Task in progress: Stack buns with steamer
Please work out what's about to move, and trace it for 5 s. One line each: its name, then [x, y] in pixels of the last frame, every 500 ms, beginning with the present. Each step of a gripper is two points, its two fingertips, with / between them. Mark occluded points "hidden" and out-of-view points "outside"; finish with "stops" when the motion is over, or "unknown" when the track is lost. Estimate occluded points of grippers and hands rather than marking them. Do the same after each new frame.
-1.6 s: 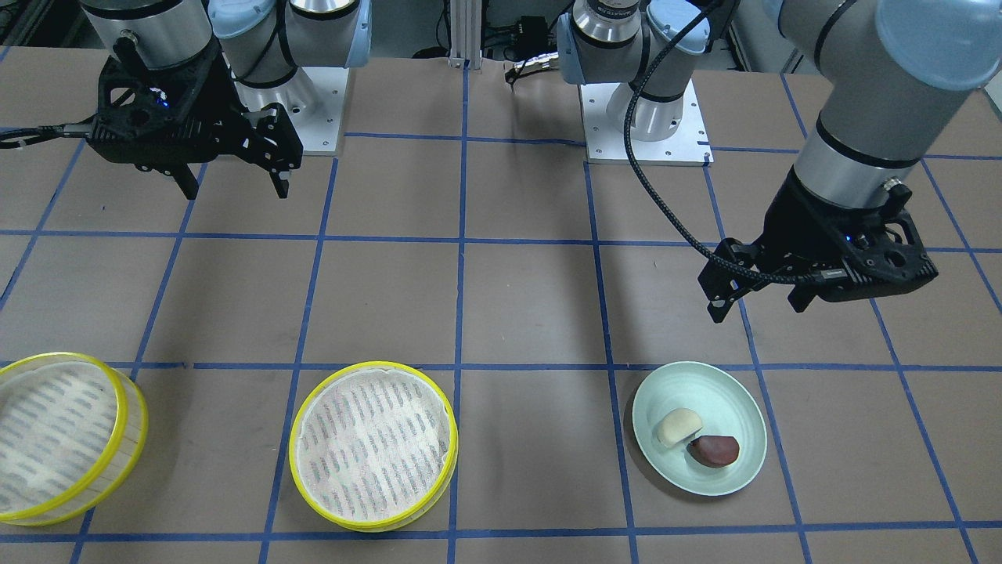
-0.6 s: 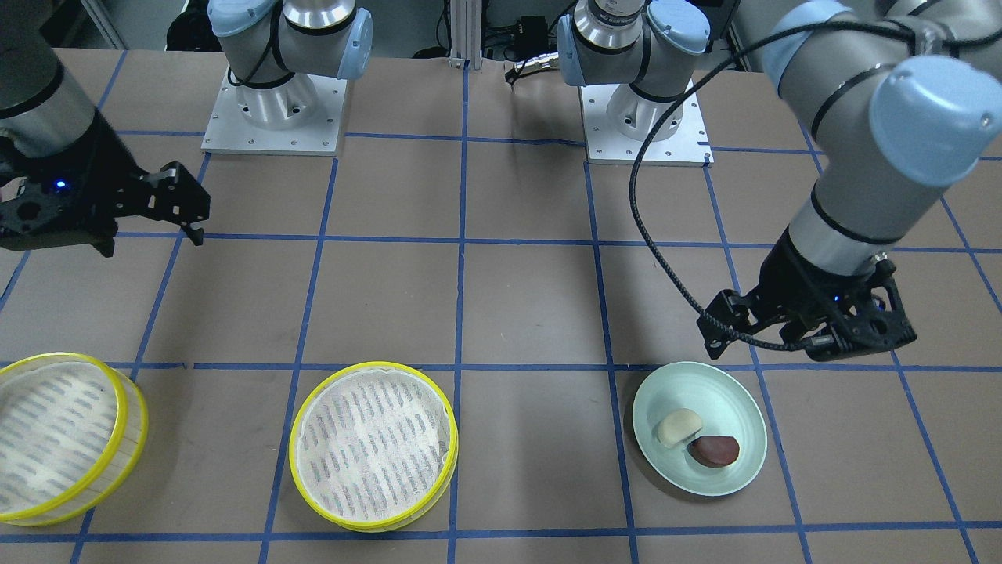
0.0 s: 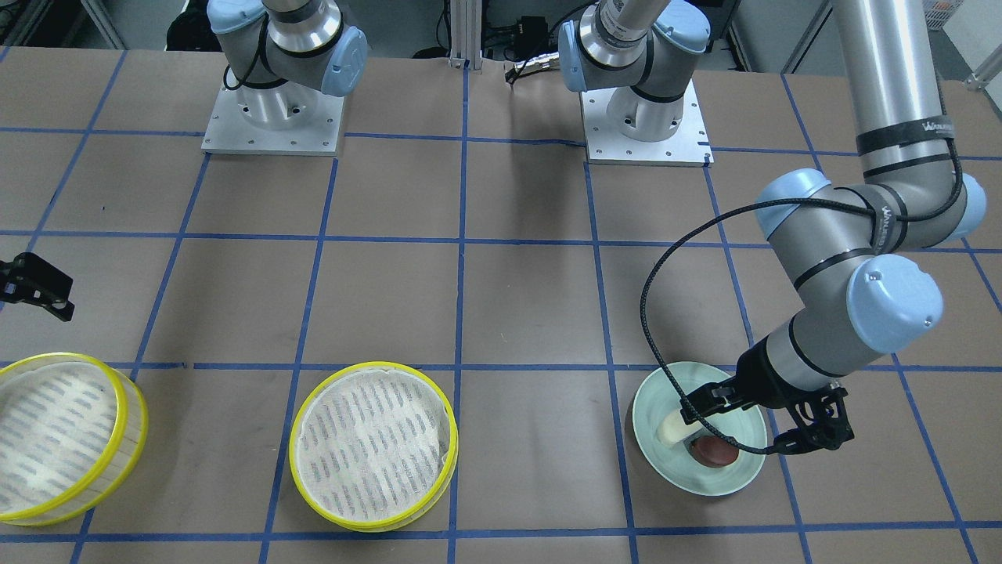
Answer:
white bun: [678, 426] [683, 427] [689, 429] [651, 433] [562, 440] [471, 435] [412, 422] [411, 420] [411, 418] [410, 417] hidden
yellow-rimmed steamer tray: [55, 437] [55, 437] [55, 437] [57, 434] [61, 427] [61, 425] [71, 427] [107, 424] [142, 421] [185, 419] [249, 424]
robot's left gripper: [734, 407]/[683, 420] [706, 415]/[660, 429] [688, 421]/[664, 428] [689, 428]/[682, 430] [589, 432]/[584, 435] [456, 426]/[451, 428] [408, 412]/[398, 416] [437, 411]/[393, 428] [617, 423]/[559, 436] [748, 416]/[685, 424] [756, 446]/[698, 452]
robot's right gripper: [69, 315]/outside [21, 396]/outside outside outside outside outside outside outside outside [122, 403]/[115, 402] [244, 396]/[237, 394]

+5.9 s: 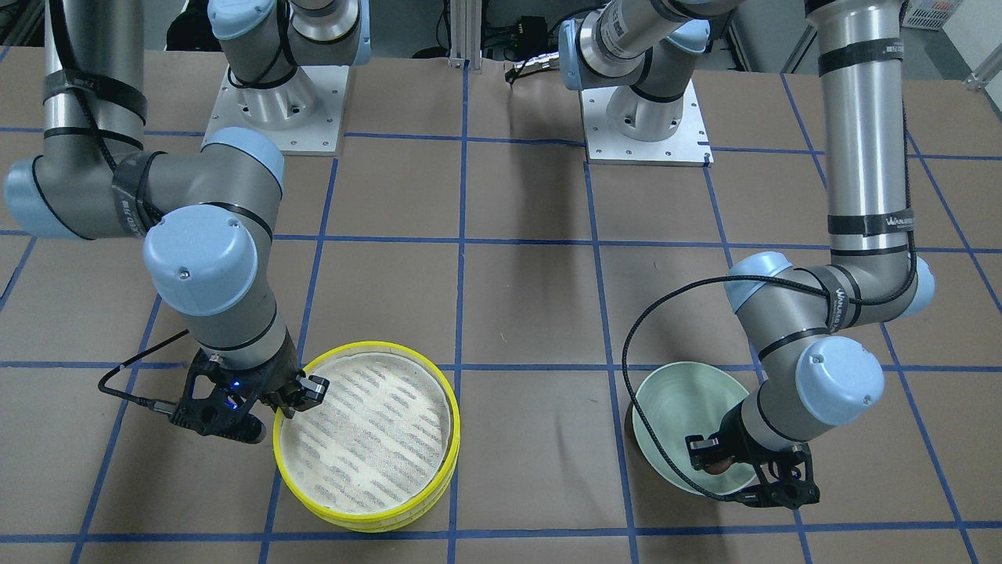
brown bun: [716, 457] [699, 459] [652, 453] [537, 428] [462, 418] [413, 418] [402, 410] [399, 404] stops
robot's left gripper: [720, 464]/[691, 466] [704, 470]/[692, 473] [660, 464]/[651, 468] [537, 441]/[529, 445] [440, 419]/[432, 423] [413, 407]/[391, 419] [413, 391]/[365, 414] [494, 398]/[438, 415] [673, 380]/[607, 382] [758, 314]/[687, 319] [770, 261]/[697, 267]
robot's right gripper: [291, 408]/[285, 407] [295, 413]/[289, 411] [292, 413]/[286, 411] [292, 410]/[286, 409] [294, 409]/[285, 407] [302, 394]/[251, 382] [300, 312]/[226, 299] [288, 217]/[210, 204] [284, 193]/[202, 185] [277, 191]/[191, 185] [274, 192]/[186, 186]

